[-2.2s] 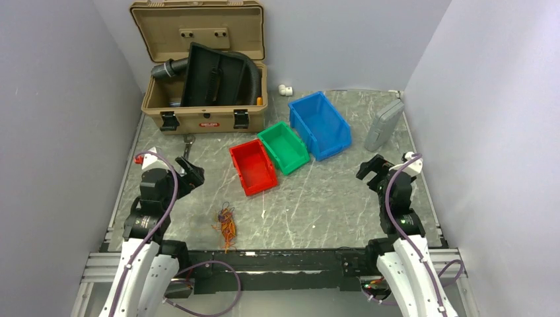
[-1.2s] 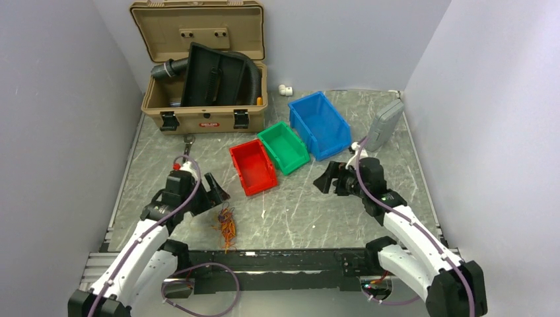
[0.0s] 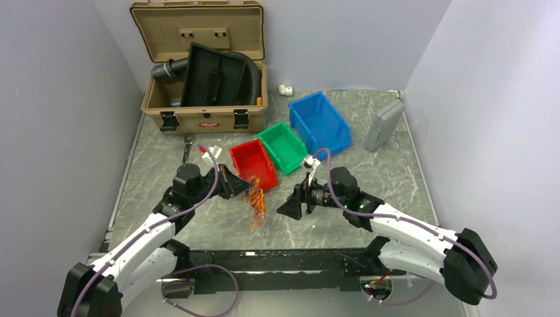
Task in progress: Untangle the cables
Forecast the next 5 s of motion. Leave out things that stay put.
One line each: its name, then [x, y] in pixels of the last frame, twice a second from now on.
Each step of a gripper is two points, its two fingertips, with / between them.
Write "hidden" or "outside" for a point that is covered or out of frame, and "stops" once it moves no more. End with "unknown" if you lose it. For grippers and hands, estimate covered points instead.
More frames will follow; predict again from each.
tangled orange cable bundle: [256, 201] [265, 201] [265, 193] [264, 198] [269, 190] [278, 186] [289, 188] [295, 186] [291, 188] [289, 187] [278, 176]
thin purple cable: [255, 197] [264, 198] [265, 193] [264, 196] [268, 190] [274, 186] [283, 187] [291, 186] [287, 187] [287, 184] [278, 174]
thin purple cable: [255, 197] [264, 198] [265, 193] [264, 196] [268, 190] [274, 186] [283, 187] [291, 186] [287, 187] [287, 184] [278, 174]
robot's left gripper: [252, 185]/[252, 185] [263, 187]/[263, 187] [255, 180]/[255, 180] [255, 181]/[255, 181] [262, 179]/[262, 179] [258, 177]/[258, 177] [252, 180]/[256, 181] [262, 184]/[273, 181] [283, 189]/[293, 178] [284, 178]/[284, 178] [268, 167]/[268, 167]
robot's right gripper: [277, 210]/[287, 199] [267, 207]/[274, 199] [297, 184]/[297, 183] [286, 195]/[301, 188] [265, 208]/[274, 199] [292, 185]/[293, 185] [300, 187]/[301, 187] [303, 190]/[304, 189] [298, 190]/[299, 189] [291, 192]/[292, 191] [298, 178]/[295, 187]

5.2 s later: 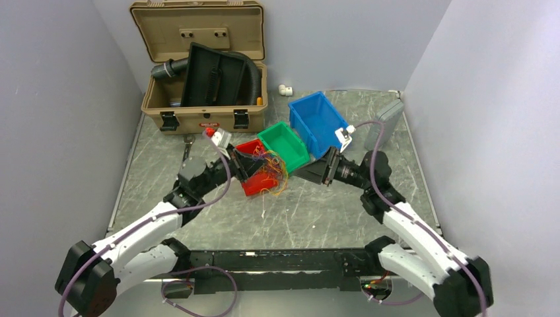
tangled orange cable bundle: [273, 170] [276, 179] [277, 182] [275, 183] [271, 185] [274, 188] [282, 178] [285, 179] [282, 179] [280, 187] [280, 195]
thin purple cable: [273, 168] [277, 178] [277, 181] [275, 182] [272, 183] [275, 185] [283, 176] [286, 177] [284, 178] [283, 187] [283, 195]
thin purple cable: [273, 168] [277, 178] [277, 181] [275, 182] [272, 183] [275, 185] [283, 176] [286, 177] [284, 178] [283, 187] [283, 195]
robot's left gripper: [265, 159]/[266, 159] [269, 167]/[270, 167] [272, 176]/[272, 176] [267, 179]/[268, 178] [262, 175]/[262, 175] [269, 176]/[272, 175] [264, 171]/[269, 170] [264, 171]/[270, 171] [274, 170]/[274, 170] [272, 175]/[272, 175] [273, 181]/[273, 181]
robot's right gripper: [293, 172]/[297, 172] [282, 198]/[297, 181] [273, 205]/[284, 189] [289, 183]/[289, 182] [283, 197]/[295, 185] [275, 196]/[284, 187] [291, 180]/[292, 180] [292, 185]/[293, 184] [285, 192]/[300, 183] [283, 192]/[296, 181] [282, 186]/[284, 184]

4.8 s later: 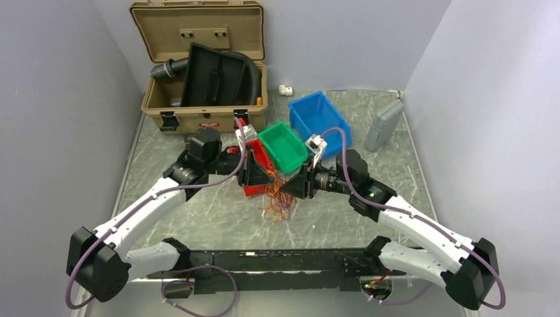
tangled orange cable bundle: [279, 197] [283, 192] [298, 182] [304, 178] [303, 178] [302, 180] [306, 177] [309, 175] [306, 176] [282, 188] [281, 189]
thin purple cable: [282, 197] [286, 192] [300, 182] [306, 178] [305, 179] [304, 181] [316, 177] [326, 174] [325, 175] [290, 193] [289, 193]
thin purple cable: [282, 197] [286, 192] [300, 182] [306, 178] [305, 179] [304, 181] [315, 178] [324, 175] [323, 177] [289, 193] [288, 193]
robot's left gripper: [274, 181]/[274, 181] [271, 178]/[271, 178] [252, 170]/[265, 176] [279, 180]/[288, 180] [287, 172]/[293, 170] [295, 161]/[300, 159] [290, 163]/[290, 163] [244, 162]/[244, 162] [223, 162]/[223, 162] [233, 167]/[233, 167] [237, 171]/[237, 171]
robot's right gripper: [280, 188]/[283, 185] [292, 179]/[293, 178] [314, 168]/[315, 168] [307, 169]/[308, 168] [304, 171]/[305, 171] [305, 172]/[306, 172] [326, 169]/[327, 169] [355, 170]/[356, 170] [345, 171]/[349, 171] [304, 189]/[322, 185] [295, 195]/[311, 193]

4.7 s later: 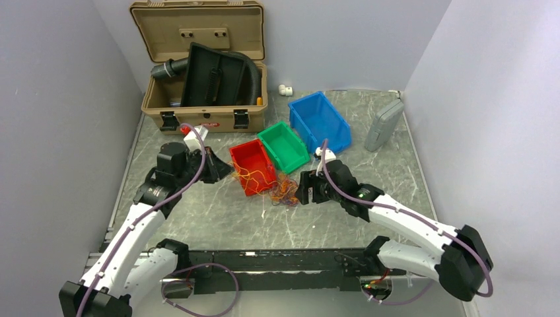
tangled orange cable bundle: [282, 188] [280, 190] [288, 190] [287, 193] [287, 195] [290, 195] [288, 193] [291, 192] [302, 187] [295, 186] [294, 199]
thin purple cable: [290, 193] [288, 194] [295, 188] [292, 192] [292, 195] [295, 195] [293, 192] [296, 191] [308, 186] [297, 188] [297, 196]
thin purple cable: [289, 193] [287, 194] [293, 189] [289, 194] [289, 197] [292, 197] [291, 194] [294, 193] [306, 188] [295, 190] [294, 196]
robot's left gripper: [233, 168]/[233, 168] [247, 178]/[247, 178] [250, 194]/[259, 198] [266, 177]/[282, 188] [290, 180]/[300, 187] [300, 181]/[300, 181] [299, 179]/[299, 179] [294, 180]/[294, 180] [252, 171]/[252, 171] [269, 177]/[285, 186] [295, 183]/[295, 183]
robot's right gripper: [296, 194]/[313, 189] [297, 197]/[308, 195] [306, 182]/[307, 182] [310, 184]/[310, 184] [308, 183]/[308, 183] [308, 183]/[327, 177] [302, 205]/[317, 198] [308, 191]/[308, 191] [332, 189]/[333, 189] [307, 186]/[307, 186] [304, 183]/[304, 183]

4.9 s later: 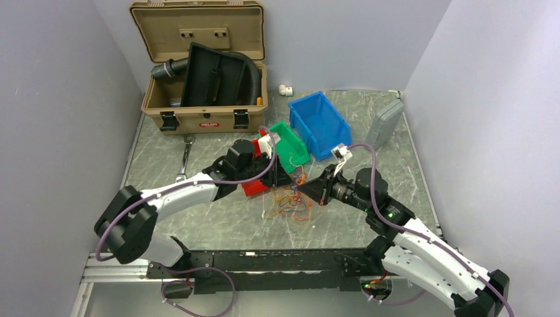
tangled orange cable bundle: [293, 201] [299, 190] [292, 188] [279, 198] [277, 201] [277, 201] [277, 201] [278, 201] [292, 196] [289, 199] [288, 200]
thin purple cable: [294, 198] [310, 185] [308, 184] [293, 204] [295, 215] [295, 215] [294, 215] [290, 211] [312, 192] [351, 162] [346, 151]
thin purple cable: [292, 199] [304, 186] [298, 184] [281, 205] [279, 208] [279, 208] [279, 208] [277, 208] [287, 200] [282, 201] [279, 202]
robot's left gripper: [292, 181]/[294, 182] [275, 179]/[275, 179] [248, 178]/[248, 178] [250, 181]/[262, 185] [261, 188]/[275, 195] [263, 188]/[278, 196] [262, 189]/[277, 196] [265, 194]/[281, 201] [272, 198]/[272, 198] [259, 205]/[259, 205] [250, 205]/[250, 205]
robot's right gripper: [298, 186]/[299, 186] [349, 182]/[349, 183] [367, 185]/[368, 186] [330, 180]/[351, 184] [307, 192]/[324, 190] [303, 206]/[321, 204] [296, 222]/[307, 218] [300, 205]/[301, 205] [326, 176]/[327, 176] [379, 141]/[379, 141] [361, 120]/[362, 120]

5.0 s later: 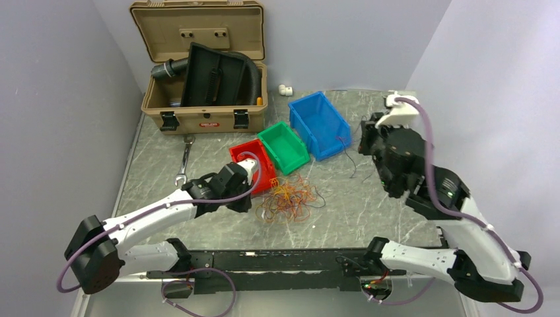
tangled orange cable bundle: [288, 200] [284, 202] [282, 202] [280, 203] [277, 204] [274, 204] [273, 205] [273, 206] [282, 203] [293, 199] [287, 199]
thin purple cable: [347, 151] [332, 134] [327, 122] [325, 110] [322, 115] [321, 128] stops
thin purple cable: [279, 201] [275, 203] [273, 204] [271, 204] [268, 202] [267, 201] [268, 199] [269, 195] [264, 178] [248, 164] [247, 167]
robot's left gripper: [250, 205]/[250, 205] [243, 204]/[243, 204] [244, 199]/[244, 199] [246, 195]/[246, 195] [249, 186]/[249, 186] [254, 183]/[254, 183] [261, 176]/[261, 176] [267, 169]/[267, 169] [242, 151]/[242, 151] [207, 143]/[207, 143] [226, 145]/[226, 145]
robot's right gripper: [363, 121]/[363, 121] [338, 105]/[339, 105] [337, 92]/[337, 92] [339, 77]/[339, 77] [328, 89]/[336, 88] [314, 121]/[334, 117] [282, 197]/[291, 183] [269, 192]/[274, 184] [294, 182]/[295, 182] [326, 190]/[327, 190] [300, 191]/[321, 185]

